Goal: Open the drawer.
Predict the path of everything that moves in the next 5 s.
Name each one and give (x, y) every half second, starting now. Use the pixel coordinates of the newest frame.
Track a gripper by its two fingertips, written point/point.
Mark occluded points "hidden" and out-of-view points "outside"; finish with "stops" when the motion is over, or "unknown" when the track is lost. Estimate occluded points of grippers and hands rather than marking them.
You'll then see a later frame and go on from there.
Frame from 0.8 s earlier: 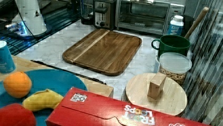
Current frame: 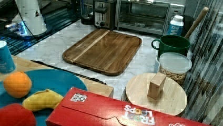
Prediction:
wooden drawer with black handle: (52, 86) (52, 86) (52, 86) (52, 86) (52, 86) (52, 86) (52, 86) (52, 86) (52, 86) (52, 86) (58, 79)
black robot gripper: outside outside (86, 31)/(100, 25) (76, 41)/(89, 33) (71, 50)/(85, 42) (70, 63)/(84, 54) (63, 73)/(77, 64) (59, 77)/(75, 68) (59, 77)/(76, 68) (59, 78)/(77, 69) (69, 73)/(87, 66)

